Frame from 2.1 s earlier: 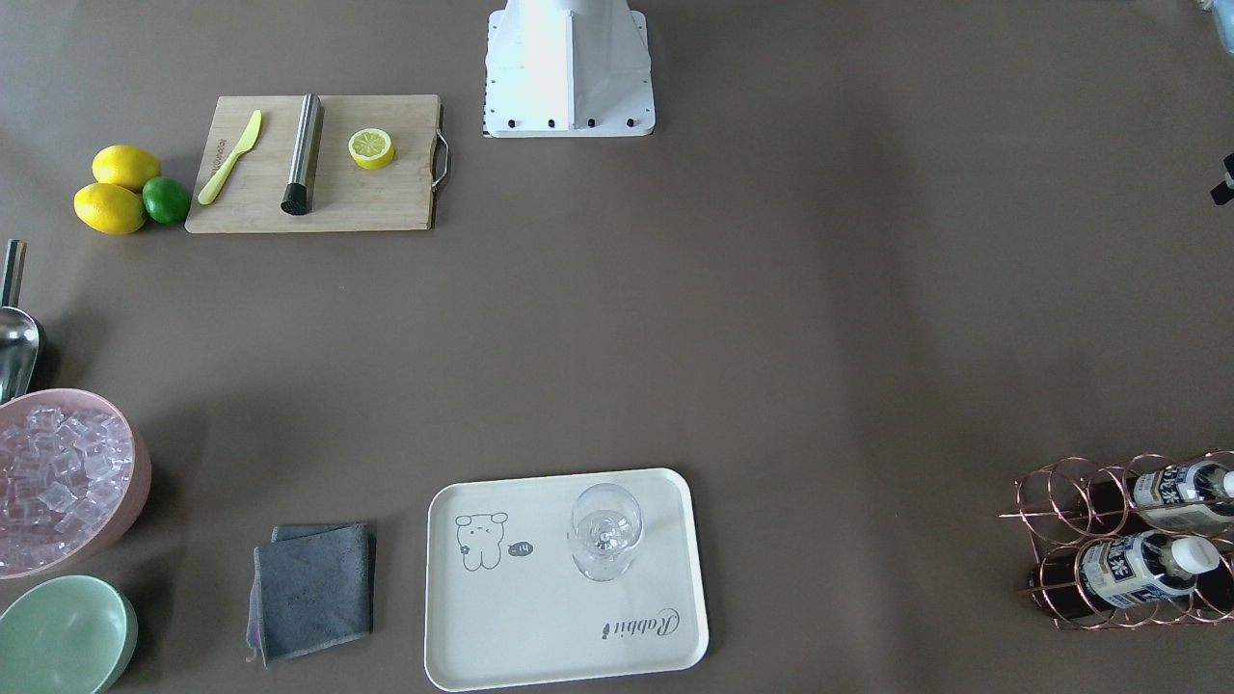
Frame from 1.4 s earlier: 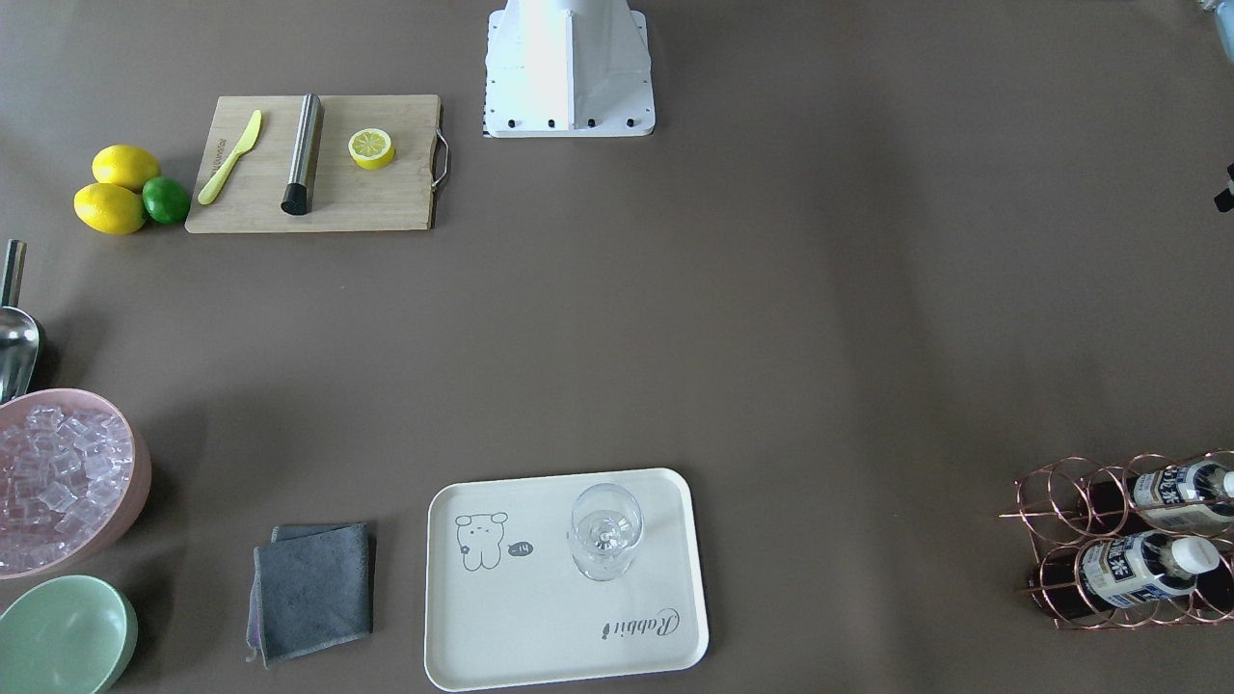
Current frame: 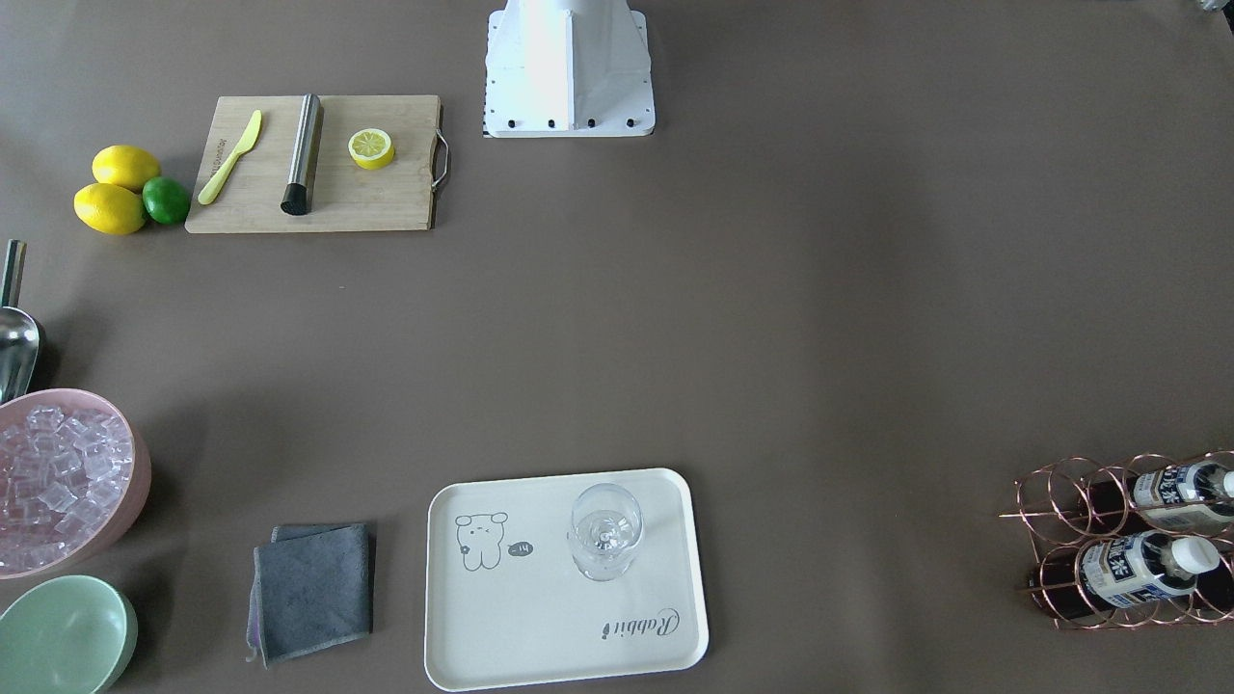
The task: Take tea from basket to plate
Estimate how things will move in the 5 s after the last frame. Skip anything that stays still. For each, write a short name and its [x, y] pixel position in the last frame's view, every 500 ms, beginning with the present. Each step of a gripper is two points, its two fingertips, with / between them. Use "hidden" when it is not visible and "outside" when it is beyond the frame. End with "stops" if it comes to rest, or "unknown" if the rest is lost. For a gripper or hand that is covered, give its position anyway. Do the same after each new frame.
copper wire basket: [1153, 542] [1153, 542] [1153, 542] [1153, 542] [1153, 542] [1153, 542] [1153, 542] [1153, 539] [1156, 522] [1159, 504] [1106, 463]
white-capped tea bottle: [1128, 573] [1128, 573] [1128, 573] [1128, 573] [1128, 573] [1128, 573] [1128, 573] [1129, 571] [1134, 558] [1139, 545] [1080, 506]
white-capped tea bottle: [1167, 495] [1167, 495] [1167, 495] [1167, 495] [1167, 495] [1167, 495] [1167, 495] [1168, 493] [1177, 478] [1186, 462] [1133, 422]
robot's right gripper: outside outside outside outside [131, 259]/[50, 316] [249, 233]/[189, 308] [318, 199]/[273, 280] [345, 199]/[303, 279] [361, 214]/[323, 293] [402, 199]/[376, 277] [407, 186]/[388, 264]

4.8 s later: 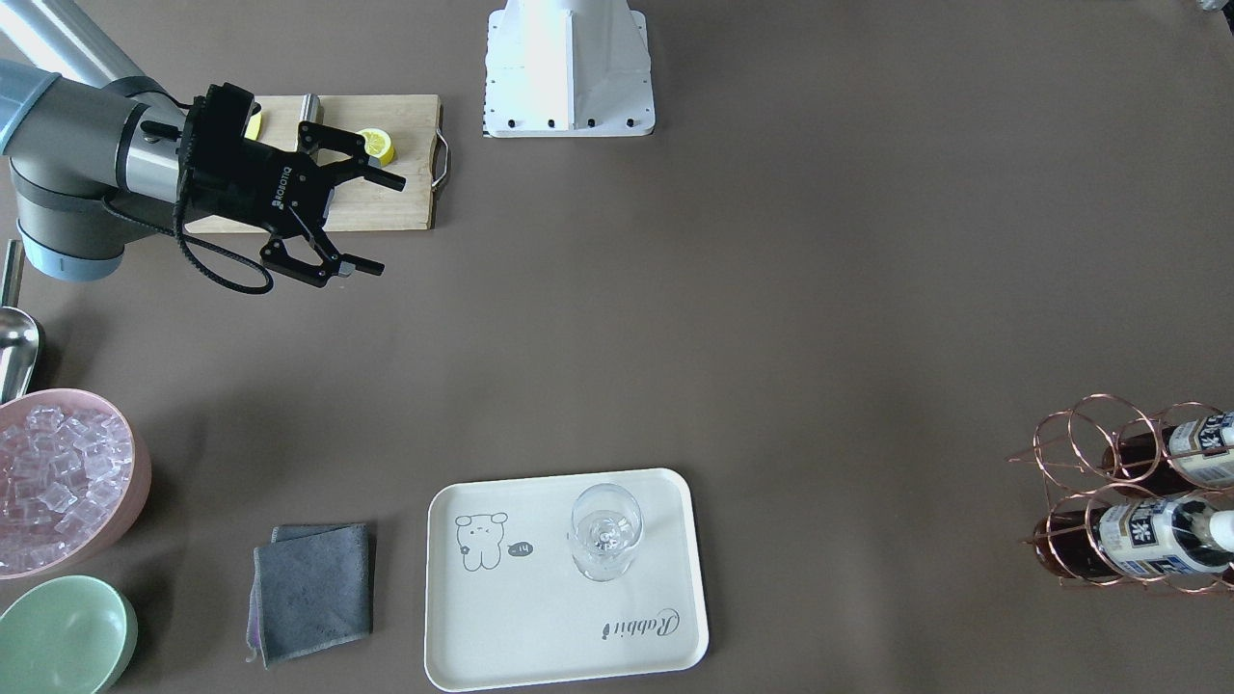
copper wire basket: [1161, 494] [1023, 417] [885, 340] [747, 264] [672, 256] [613, 260] [585, 281] [562, 284] [554, 278] [556, 273] [557, 268]
white-capped tea bottle: [1141, 538] [987, 458] [833, 378] [680, 298] [605, 296] [547, 302] [516, 323] [486, 317] [477, 309] stops
white-capped tea bottle: [1192, 453] [1045, 376] [899, 300] [753, 223] [674, 222] [613, 229] [585, 250] [564, 252] [556, 245] [554, 240] [551, 235]
white-capped tea bottle: hidden hidden hidden [837, 295] [762, 286] [702, 287] [674, 308] [645, 322] [634, 317] [636, 302] [638, 289]
robot's left gripper: outside outside [1014, 204]/[1019, 221] [787, 177]/[790, 192] [668, 167]/[670, 181] [619, 177]/[621, 190] [582, 202]/[583, 216] [571, 207]/[572, 221] [562, 200]/[563, 214] [552, 190]/[553, 203] [548, 188]/[548, 201]
robot's right gripper: [405, 190]/[385, 268] [401, 178]/[383, 258] [398, 170]/[381, 249] [391, 164]/[376, 236] [387, 165]/[372, 236] [381, 165]/[366, 236] [378, 166]/[362, 236] [378, 168]/[361, 239] [403, 178]/[387, 246] [449, 224]/[428, 295] [475, 258]/[450, 330]

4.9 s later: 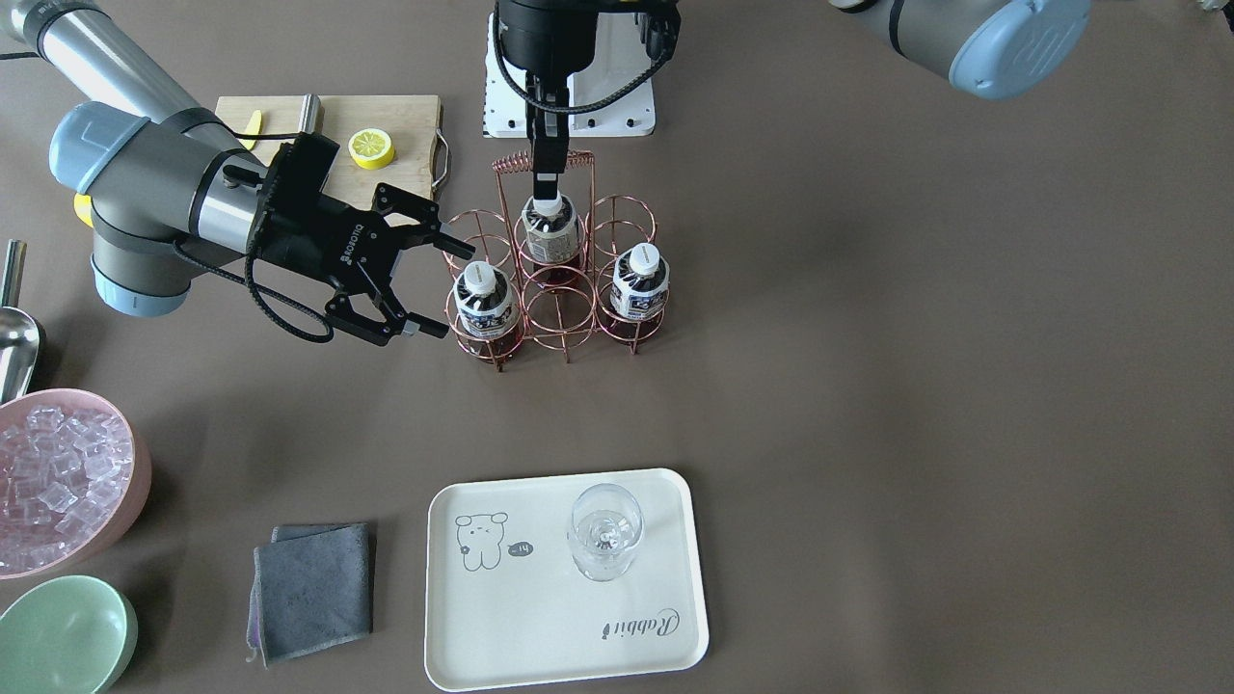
copper wire basket: [557, 268] [557, 268] [557, 268] [556, 267] [552, 265] [548, 265] [543, 267] [539, 270] [549, 264] [563, 257] [597, 251]
white-capped tea bottle: [486, 307] [486, 307] [486, 307] [485, 306] [480, 305] [473, 296] [465, 270] [456, 244] [431, 314] [404, 399] [409, 470]
white-capped tea bottle: [551, 235] [551, 235] [551, 235] [550, 235] [546, 234] [542, 233] [538, 233] [535, 233] [548, 228] [565, 222] [603, 216]
white-capped tea bottle: [638, 289] [638, 289] [638, 289] [637, 289] [632, 289] [628, 290] [624, 291] [621, 293] [635, 290] [651, 286] [688, 286]
robot's left gripper: [548, 188]/[549, 201] [546, 186]/[547, 199] [545, 185]/[546, 198] [545, 184]/[546, 197] [542, 182]/[543, 195] [543, 182]/[543, 195] [544, 180]/[544, 193] [543, 178]/[544, 191] [544, 176]/[545, 189] [567, 160]/[568, 173] [623, 143]/[624, 154]
robot's right gripper: [472, 256]/[447, 329] [495, 245]/[472, 317] [506, 240]/[487, 307] [497, 251]/[481, 308] [491, 266]/[482, 298] [483, 265]/[475, 292] [474, 246]/[465, 275] [467, 191]/[456, 222] [410, 197]/[395, 230] [365, 323]/[342, 359] [423, 438]/[396, 472]

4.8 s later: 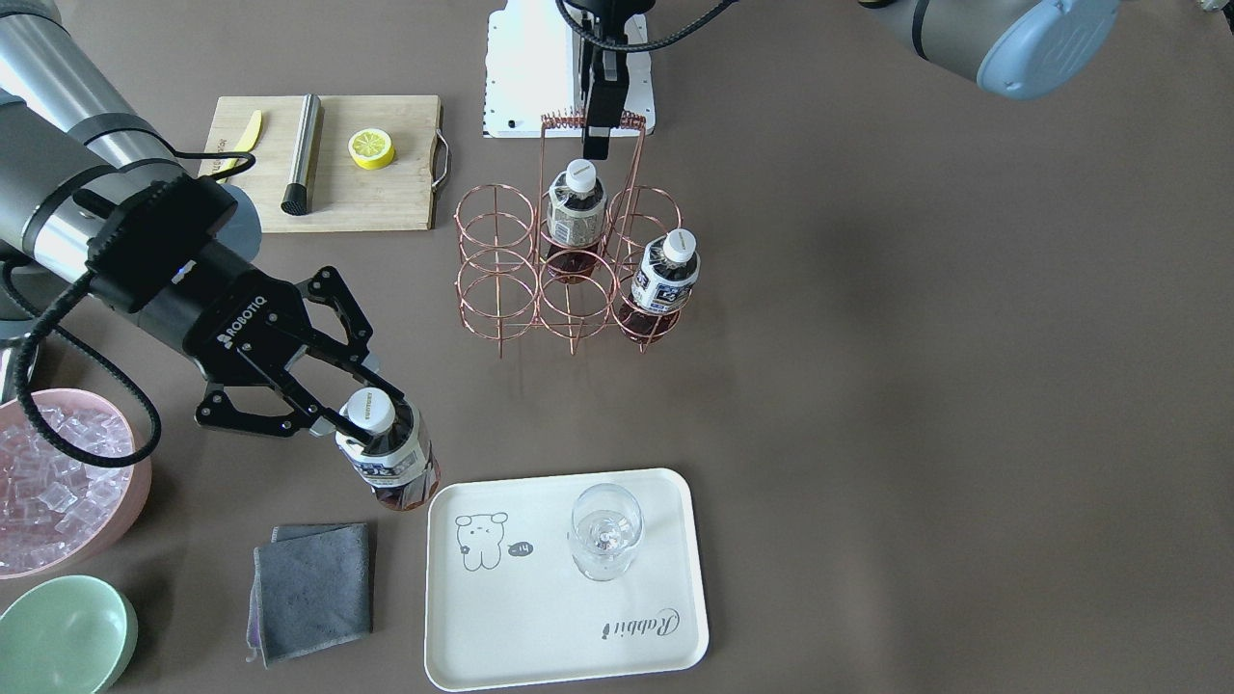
copper wire basket: [571, 253] [638, 248] [735, 266] [888, 326] [1010, 401] [1117, 483] [1198, 550] [1195, 566] [1191, 582] [1177, 588] [1174, 588]
white-capped tea bottle: [388, 449] [441, 502] [475, 537] [471, 541] stops
white-capped tea bottle: [575, 218] [645, 214] [747, 231] [906, 285] [1032, 358] [1143, 439] [1228, 506] [1228, 525] [1227, 544] [1204, 545] [1202, 543]
white-capped tea bottle: [661, 283] [729, 290] [832, 315] [998, 371] hidden hidden hidden hidden hidden hidden hidden
robot's left gripper: [595, 150]/[597, 162] [672, 137]/[674, 148] [809, 166]/[814, 179] [1015, 233]/[1025, 250] outside outside outside outside outside outside outside
robot's right gripper: [393, 400]/[366, 435] [464, 474]/[437, 505] [475, 509]/[450, 538] [469, 515]/[443, 542] [478, 505]/[453, 532] [480, 503]/[454, 530] [490, 484]/[442, 536] [485, 460]/[415, 539] [434, 431]/[366, 522] [373, 388]/[308, 474] [249, 365]/[180, 425]

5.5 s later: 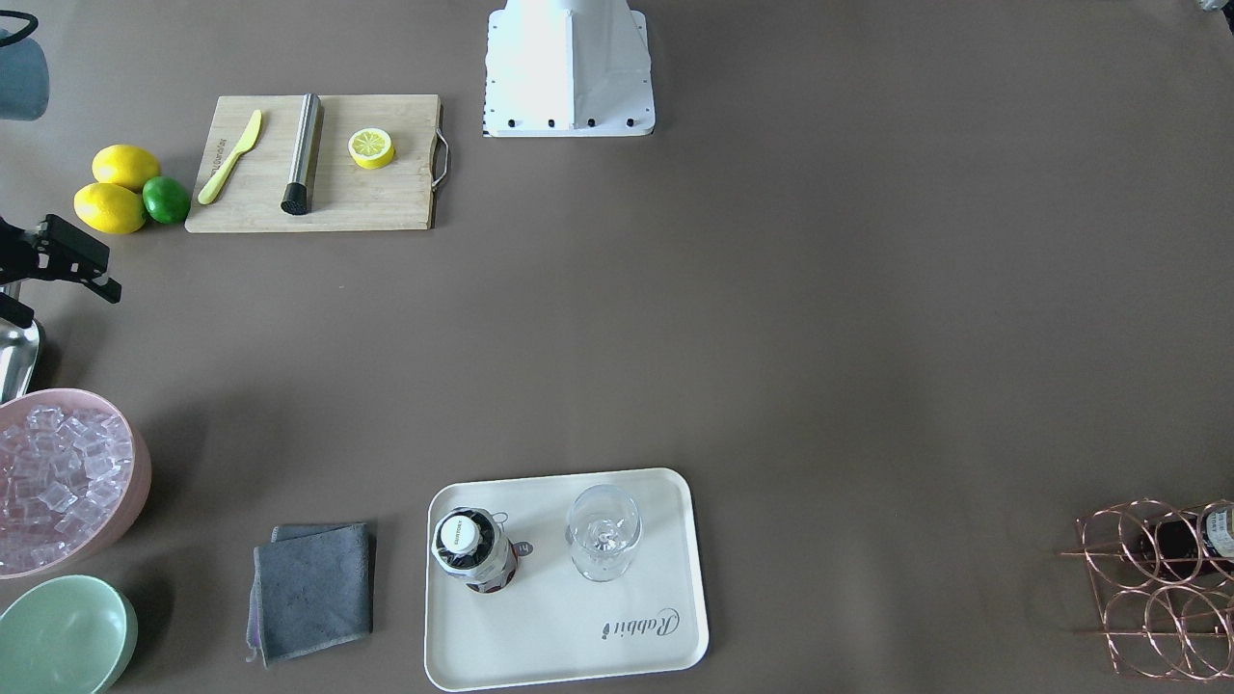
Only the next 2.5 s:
robot's right gripper: [118, 298]/[38, 321] outside outside outside stops

